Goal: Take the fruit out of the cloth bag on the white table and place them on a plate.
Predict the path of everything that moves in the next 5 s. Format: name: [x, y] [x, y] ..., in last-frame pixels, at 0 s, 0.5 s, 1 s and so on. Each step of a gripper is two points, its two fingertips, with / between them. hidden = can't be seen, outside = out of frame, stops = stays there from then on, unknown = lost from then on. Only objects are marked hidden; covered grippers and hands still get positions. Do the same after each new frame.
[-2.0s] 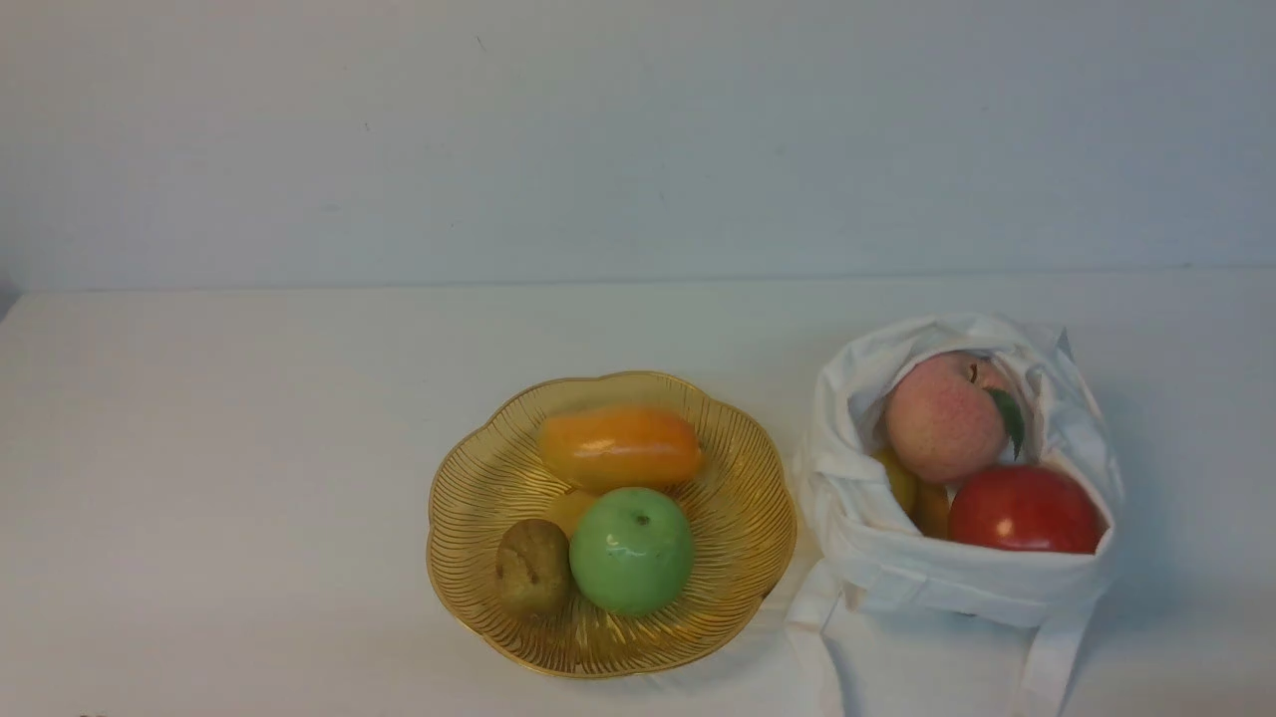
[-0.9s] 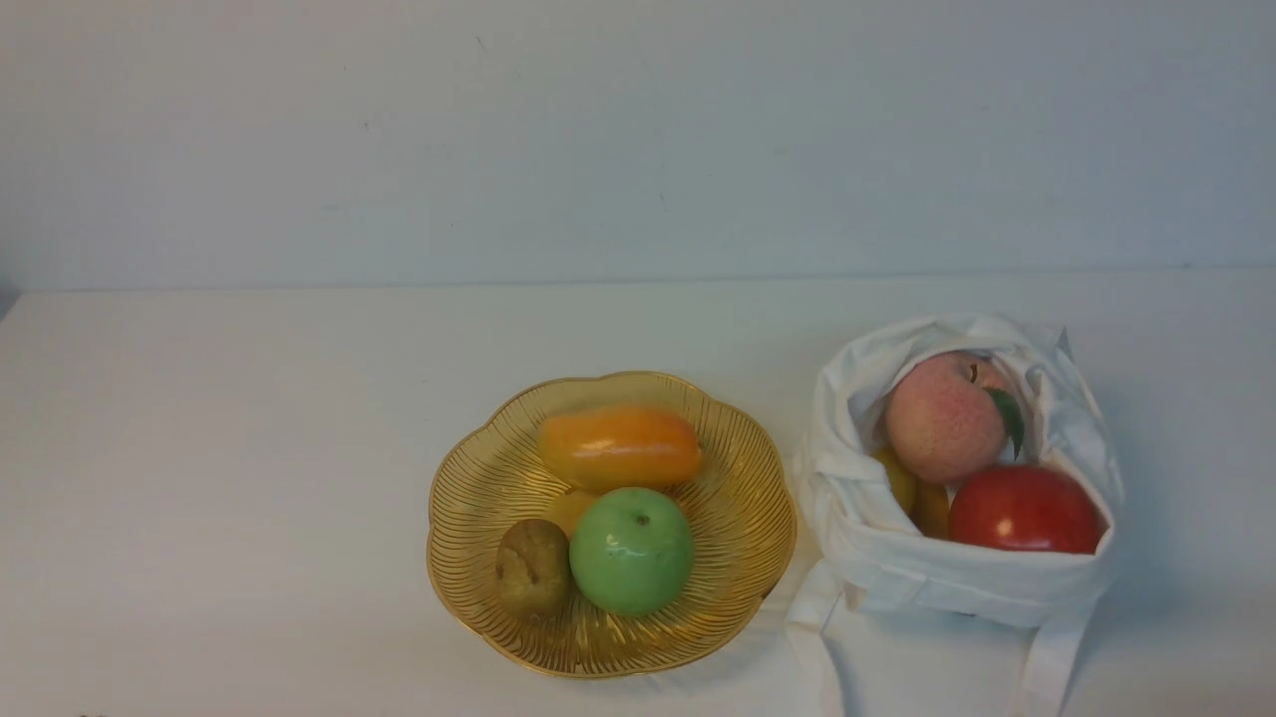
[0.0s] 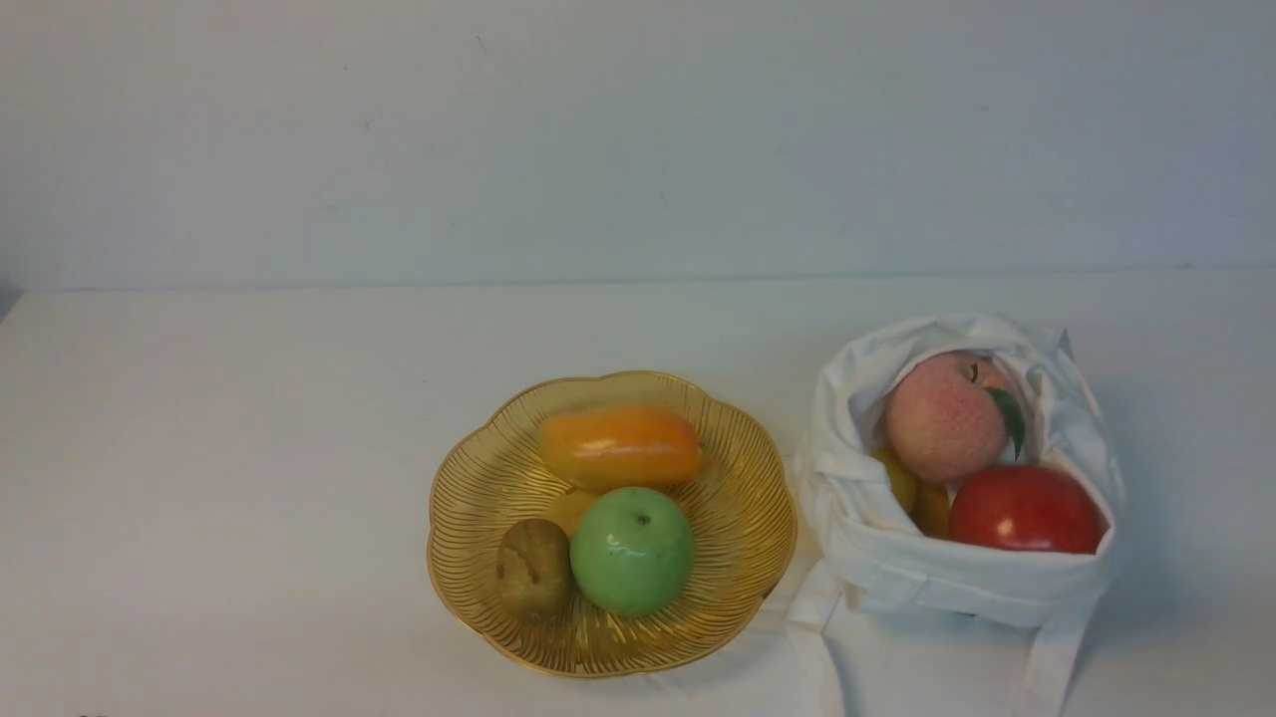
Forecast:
pink peach: [947, 416] [947, 416] [947, 416] [947, 416] [944, 415] [936, 413] [926, 419] [919, 436] [835, 446] [700, 486] [711, 477]
robot's right gripper: outside outside outside [1042, 394]/[1043, 394] [957, 382]/[1022, 373] [911, 404]/[1004, 392] [912, 418]/[981, 409] [931, 438]/[1001, 424] [847, 436]/[906, 410] [695, 503]/[749, 456] [724, 455]/[783, 418]

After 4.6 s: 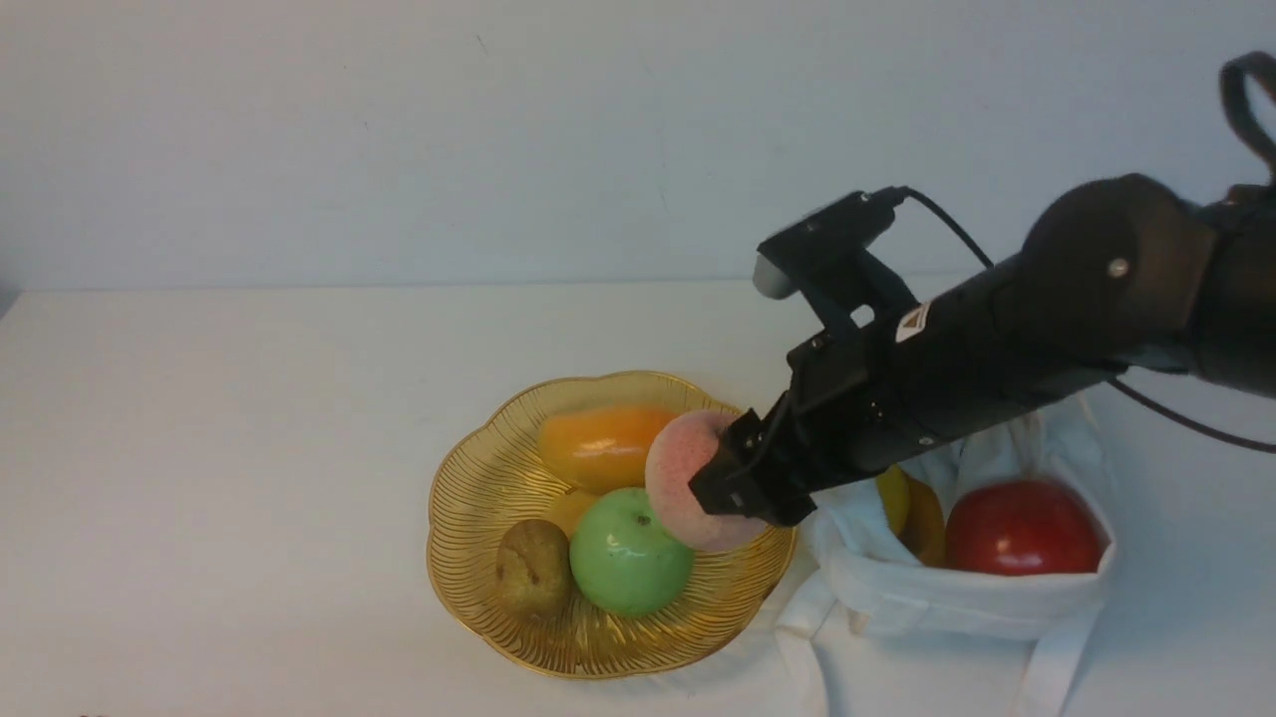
robot's right gripper: [706, 489]/[761, 443] [724, 461]/[783, 424] [710, 477]/[793, 429] [1048, 206]/[1115, 183] outside outside outside outside outside stops

